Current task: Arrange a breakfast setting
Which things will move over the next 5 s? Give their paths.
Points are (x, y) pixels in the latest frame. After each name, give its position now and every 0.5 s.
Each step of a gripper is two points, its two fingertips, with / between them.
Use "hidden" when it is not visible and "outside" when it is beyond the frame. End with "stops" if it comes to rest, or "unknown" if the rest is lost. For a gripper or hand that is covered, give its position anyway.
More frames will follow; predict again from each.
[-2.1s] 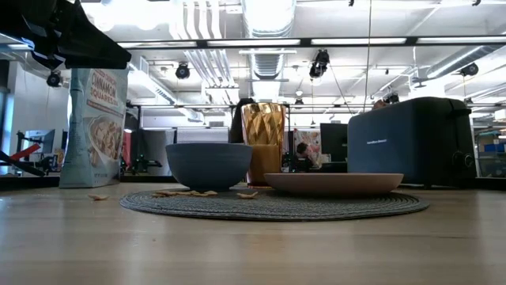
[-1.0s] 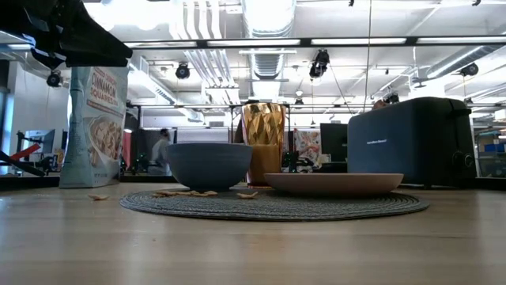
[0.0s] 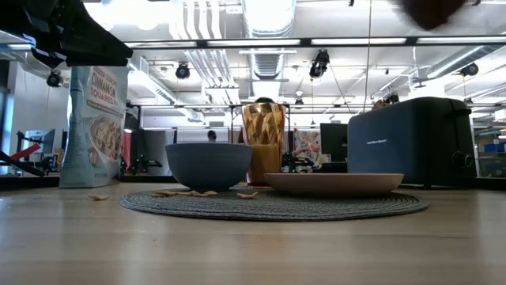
red apple: (431, 2) (322, 85) (272, 102) (299, 98) (456, 24) hidden hidden hidden hidden hidden hidden
robot's left gripper: (128, 61)/(132, 54) (130, 52)/(134, 43) (132, 39)/(136, 30) (132, 40)/(136, 31) (131, 42)/(134, 35) stops
robot's right gripper: outside (334, 78)/(343, 82) (277, 98)/(287, 101) (304, 92)/(314, 93) (448, 2)/(455, 25) outside outside (402, 64)/(419, 64) (363, 89)/(377, 89) (367, 111)/(380, 108) (386, 100)/(399, 96)

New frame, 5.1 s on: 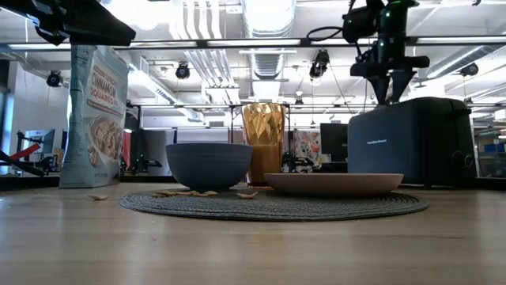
slice of toast: (387, 120) (387, 120) (391, 108) (387, 86) (357, 48) (334, 96) (337, 141) (342, 157) (334, 155) (334, 155) (335, 162)
robot's left gripper: (131, 41)/(135, 35) (131, 38)/(135, 32) (131, 38)/(135, 32) (131, 38)/(135, 32) (131, 38)/(135, 32) (131, 38)/(135, 32) (131, 37)/(136, 29) (136, 19)/(144, 10) (139, 22)/(149, 13) stops
robot's right gripper: (385, 99)/(397, 96) (380, 105)/(386, 104) (384, 101)/(384, 101) (390, 71)/(390, 71) (366, 21)/(366, 21) (334, 64)/(334, 64) (338, 126)/(338, 126) (348, 149)/(348, 149) (332, 135)/(332, 135) (330, 135)/(330, 135) (326, 137)/(332, 135)

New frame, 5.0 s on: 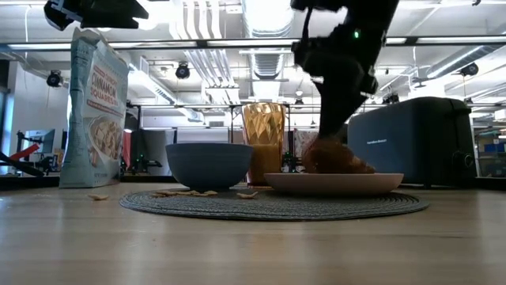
red apple: hidden hidden hidden hidden hidden hidden hidden hidden (451, 8) (343, 27) (254, 76)
robot's right gripper: (326, 137)/(332, 135) (346, 62)/(352, 76) outside outside outside outside outside outside outside outside/(339, 2) (248, 70)/(257, 74)

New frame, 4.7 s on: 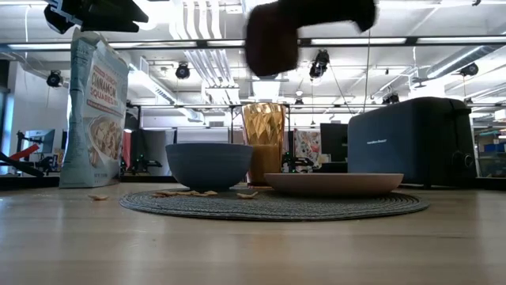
red apple: (271, 40) (243, 99) (222, 149) (230, 160) (235, 166) stops
robot's left gripper: (139, 27)/(148, 19) (139, 28)/(147, 20) (139, 28)/(148, 20) (139, 28)/(147, 21) (142, 25)/(151, 15) (194, 19)/(201, 8) (237, 65)/(246, 67) (261, 100)/(270, 101) (273, 118)/(282, 118) (264, 122)/(271, 124) (254, 124)/(261, 127)
robot's right gripper: (283, 18)/(289, 26) (230, 94)/(240, 99) (221, 130)/(234, 135) (220, 108)/(236, 117) (256, 64)/(267, 74) (281, 21)/(292, 32) (303, 50)/(314, 54) (311, 59)/(321, 62) (314, 64)/(324, 65) stops

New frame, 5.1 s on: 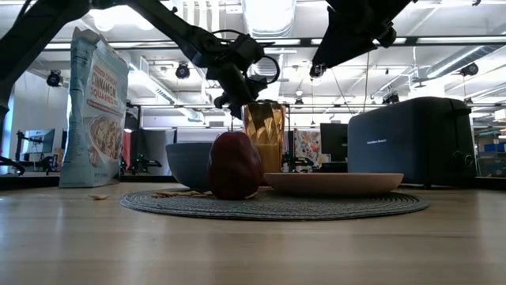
robot's left gripper: (254, 124)/(261, 127) (256, 136)/(257, 136) (254, 130)/(255, 130) (246, 130)/(246, 130) (248, 128)/(248, 128) (231, 120)/(231, 120) (235, 115)/(235, 115) (239, 110)/(252, 113) (245, 124)/(256, 125) (246, 133)/(256, 133) (241, 133)/(251, 133)

